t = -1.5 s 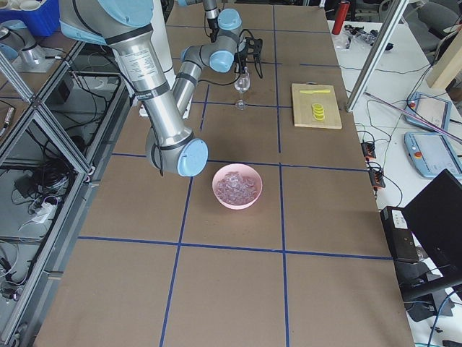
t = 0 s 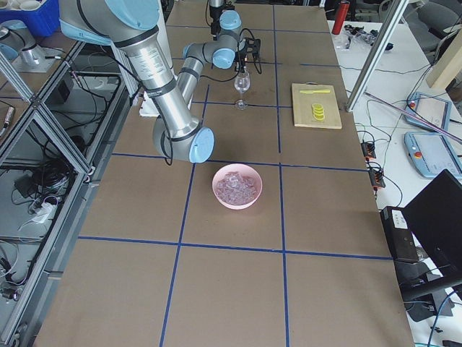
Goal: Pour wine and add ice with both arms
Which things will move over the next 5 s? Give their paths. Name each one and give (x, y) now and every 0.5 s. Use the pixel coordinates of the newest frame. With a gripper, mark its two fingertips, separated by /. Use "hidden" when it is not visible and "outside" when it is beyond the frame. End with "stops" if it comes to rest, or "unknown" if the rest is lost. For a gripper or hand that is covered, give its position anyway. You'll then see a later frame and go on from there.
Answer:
clear ice cube: (243, 73) (242, 78) (242, 83) (242, 87) hidden hidden hidden hidden (242, 87) stops
robot's left gripper: (220, 32)/(216, 39) (227, 30)/(223, 36) (249, 16)/(244, 25) (268, 5)/(262, 14) (281, 1)/(277, 8) outside outside outside outside outside outside
robot's right gripper: (243, 68)/(242, 72) (243, 62)/(240, 76) (244, 57)/(241, 73) (254, 57)/(250, 73) (267, 77)/(267, 93) (282, 111)/(287, 126) (286, 155)/(295, 174) (269, 189)/(277, 212) (264, 200)/(270, 224) (256, 212)/(259, 238) (252, 220)/(254, 247)

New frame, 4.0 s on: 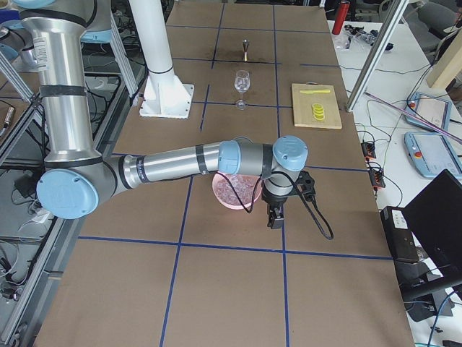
robot's left gripper: outside outside outside outside outside outside outside outside outside/(260, 0) outside outside
robot's right gripper: (264, 200)/(270, 224) (256, 212)/(259, 238) (252, 220)/(254, 247) (256, 224)/(257, 251) (264, 223)/(263, 250) stops

